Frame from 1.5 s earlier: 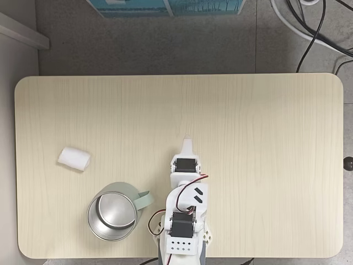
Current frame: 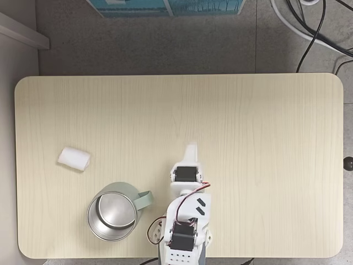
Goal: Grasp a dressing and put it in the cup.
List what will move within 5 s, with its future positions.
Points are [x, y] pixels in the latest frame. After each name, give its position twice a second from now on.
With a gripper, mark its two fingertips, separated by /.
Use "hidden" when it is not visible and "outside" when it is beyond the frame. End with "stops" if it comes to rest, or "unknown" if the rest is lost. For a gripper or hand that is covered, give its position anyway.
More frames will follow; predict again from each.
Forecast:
white gauze roll: [74, 159] [74, 159] [74, 159] [74, 159] hidden hidden [73, 159] [68, 157] [63, 155] [67, 173] [77, 190]
white robot gripper: [192, 144]/[193, 141] [171, 134]/[173, 133] [127, 136]/[122, 139] [106, 149]/[87, 163] [92, 152]/[73, 171] [86, 150]/[70, 170] [81, 149]/[69, 169] [75, 149]/[65, 167] [70, 148]/[60, 164] [74, 167]/[65, 182] [84, 184]/[74, 198]

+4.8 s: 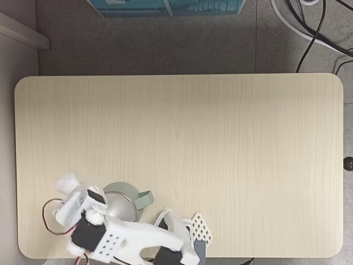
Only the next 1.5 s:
white gauze roll: [71, 187] [86, 196] [100, 204] [109, 210]
white robot gripper: [78, 181]/[68, 195] [92, 190]/[83, 204] [107, 199]/[97, 213] [115, 205]/[105, 218]

